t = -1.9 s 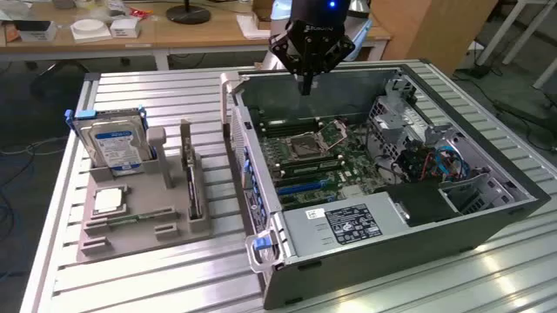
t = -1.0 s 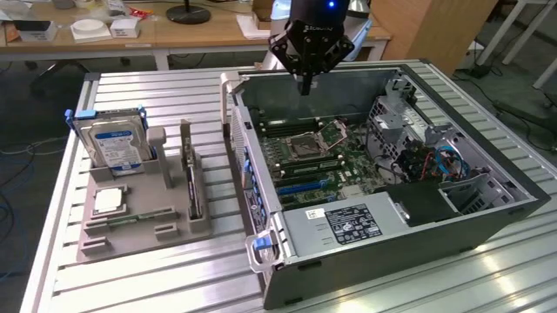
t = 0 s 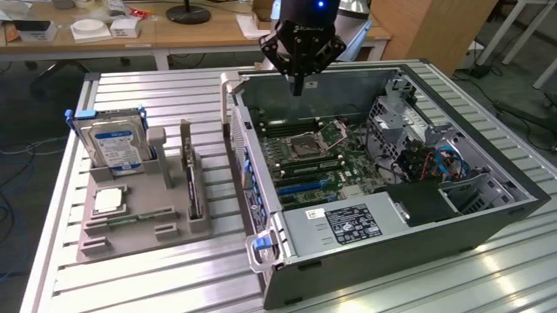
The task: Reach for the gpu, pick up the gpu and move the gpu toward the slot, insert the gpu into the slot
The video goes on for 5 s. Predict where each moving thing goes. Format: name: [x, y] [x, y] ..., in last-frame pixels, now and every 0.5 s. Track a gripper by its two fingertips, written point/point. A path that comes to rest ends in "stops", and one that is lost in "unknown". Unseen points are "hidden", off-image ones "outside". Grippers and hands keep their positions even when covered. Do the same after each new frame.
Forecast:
gripper: [294, 94]/[294, 94] [290, 94]/[290, 94] [287, 94]/[287, 94] [284, 95]/[284, 95] [281, 95]/[281, 95] [278, 95]/[278, 95] [275, 95]/[275, 96] [272, 96]/[272, 96] [269, 96]/[268, 96] [265, 96]/[265, 96] [262, 97]/[262, 97]

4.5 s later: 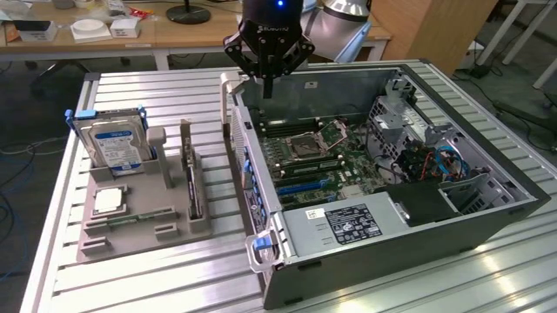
gripper: [265, 96]/[265, 96] [262, 97]/[262, 97] [258, 97]/[258, 97] [255, 97]/[255, 97] [252, 98]/[252, 98] [250, 98]/[250, 98] [248, 98]/[248, 98] [246, 98]/[246, 98] [244, 99]/[243, 99] stops

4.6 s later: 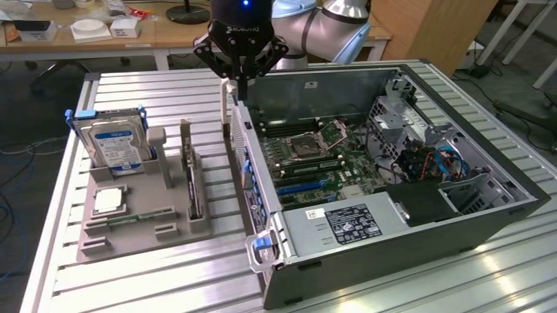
gripper: [241, 99]/[241, 99] [239, 99]/[239, 99] [237, 99]/[237, 99] [235, 99]/[235, 99] [233, 100]/[233, 100] [231, 100]/[231, 100] [229, 100]/[229, 100] [228, 100]/[228, 100] [226, 100]/[226, 100] stops

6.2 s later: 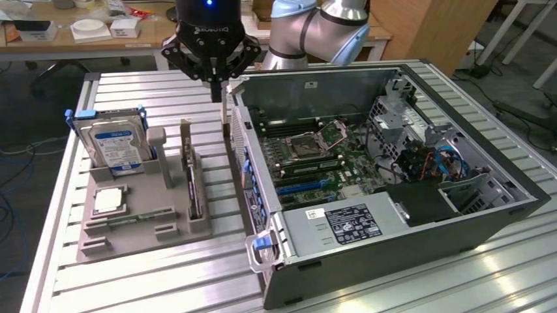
gripper: [216, 101]/[216, 101] [213, 102]/[213, 102] [211, 102]/[211, 102] [207, 102]/[207, 102] [204, 102]/[204, 102] [201, 103]/[201, 103] [199, 103]/[198, 103] [196, 103]/[196, 103] [194, 103]/[194, 103] stops

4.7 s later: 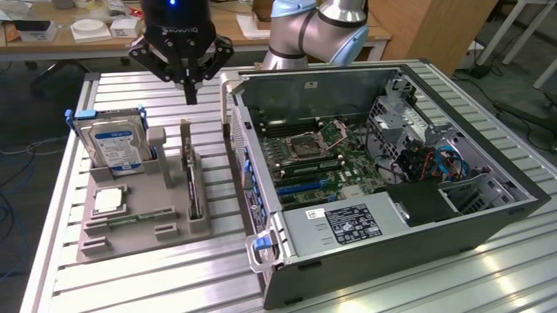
gripper: [192, 104]/[192, 104] [190, 104]/[190, 104] [188, 104]/[188, 104] [186, 104]/[186, 104] [184, 105]/[183, 105] [181, 105]/[181, 105] [178, 105]/[178, 105] [174, 105]/[174, 105] [174, 105]/[174, 106] [174, 105]/[174, 106] [179, 105]/[168, 106]

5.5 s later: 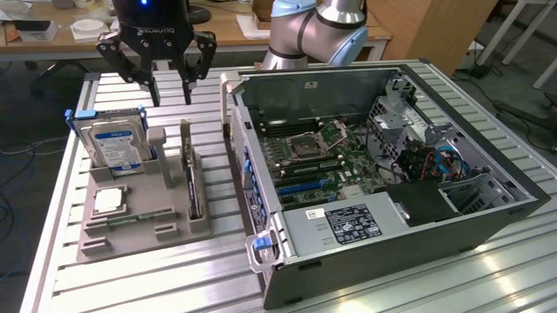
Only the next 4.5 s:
gripper: [185, 104]/[162, 106] [190, 103]/[155, 105] [193, 102]/[151, 105] [194, 107]/[152, 110] [194, 112]/[152, 116] [195, 117]/[154, 121] [196, 121]/[155, 125] [196, 125]/[156, 129] [197, 129]/[157, 133] [197, 133]/[158, 137]

